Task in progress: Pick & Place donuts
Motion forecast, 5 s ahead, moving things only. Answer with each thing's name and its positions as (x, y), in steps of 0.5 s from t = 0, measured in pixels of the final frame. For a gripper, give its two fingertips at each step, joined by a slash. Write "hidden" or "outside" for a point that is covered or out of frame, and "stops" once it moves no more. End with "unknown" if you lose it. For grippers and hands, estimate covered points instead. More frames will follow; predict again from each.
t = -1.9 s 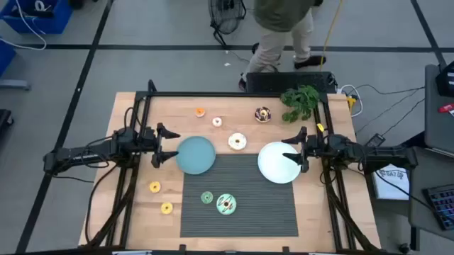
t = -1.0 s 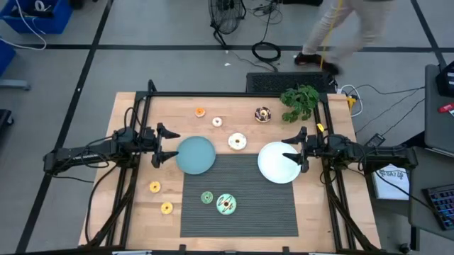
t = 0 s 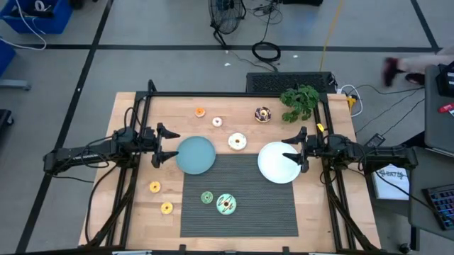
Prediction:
robot's right gripper: (282, 153)/(282, 143) (282, 153)/(282, 143) (282, 153)/(282, 143) (282, 153)/(282, 143) (282, 153)/(282, 143) (282, 153)/(282, 144) (283, 140)/(286, 132) (285, 133)/(289, 125) (287, 120)/(294, 112) (262, 105)/(270, 97) (259, 111)/(265, 104)

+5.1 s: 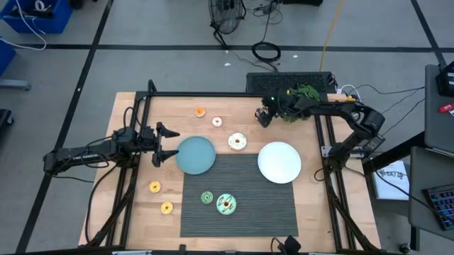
chocolate donut: (263, 114) (263, 114) (263, 114) (262, 114) (261, 114) (261, 115) (261, 118) (260, 120) (263, 127) (268, 138) (273, 148)
robot's right gripper: (259, 113)/(265, 106) (263, 117)/(269, 110) (261, 119)/(270, 110) (259, 121)/(268, 112) (260, 120)/(268, 112) (259, 118)/(266, 112) (259, 118)/(264, 112) (257, 119)/(262, 114) (274, 142)/(279, 136) (277, 156)/(281, 150) (275, 154)/(281, 145)

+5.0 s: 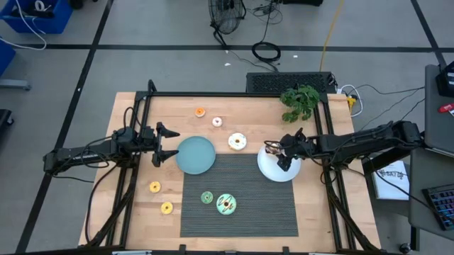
robot's right gripper: (275, 154)/(281, 145) (266, 152)/(272, 141) (248, 145)/(252, 131) (238, 145)/(242, 132) stops

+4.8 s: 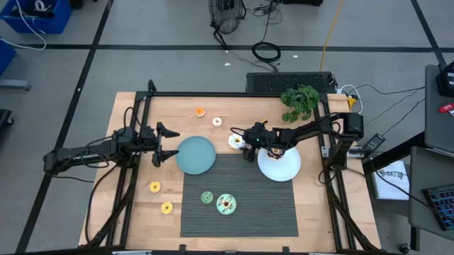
large white sprinkled donut: (237, 142) (236, 140) (235, 139) (241, 147) (256, 152) (273, 161) (276, 160) (276, 164) (275, 168) (285, 158) (293, 156)
robot's right gripper: (238, 146)/(243, 135) (237, 144)/(241, 135) (236, 144)/(240, 134) (245, 152)/(247, 141) (260, 157)/(263, 146) (278, 165)/(280, 155) (288, 161)/(288, 150) (278, 169)/(278, 160) (280, 173)/(279, 163) (290, 159)/(291, 149) (299, 162)/(306, 156)

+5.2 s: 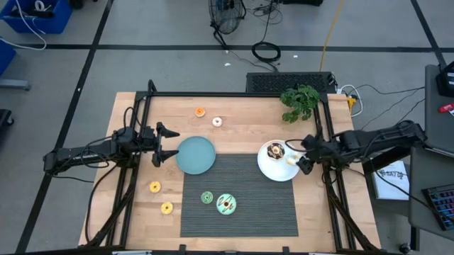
large white sprinkled donut: (294, 159) (289, 161) (287, 162) (284, 163) (283, 162) (283, 158) stops
white plate: (279, 161) (279, 161) (276, 157) (274, 156) stops
robot's right gripper: (297, 163)/(303, 156) (292, 165)/(298, 158) (290, 168)/(295, 161) (287, 168)/(292, 161) (284, 168)/(289, 161) (285, 162)/(290, 155) (285, 164)/(288, 154) (284, 161)/(288, 152) (282, 161)/(286, 152) (284, 163)/(289, 153) (283, 165)/(290, 153)

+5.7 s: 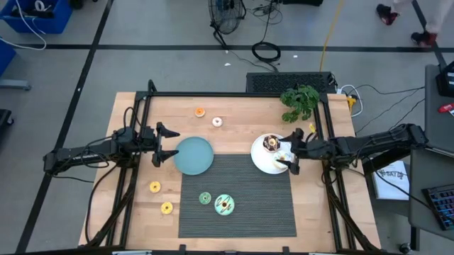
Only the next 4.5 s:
robot's right gripper: (276, 157)/(279, 139) (275, 151)/(276, 133) (277, 143)/(281, 127) (270, 156)/(270, 138) (244, 198)/(239, 179) (235, 203)/(232, 184) (230, 215)/(228, 195) (225, 211)/(226, 192) (228, 213)/(229, 193) (229, 214)/(230, 195)

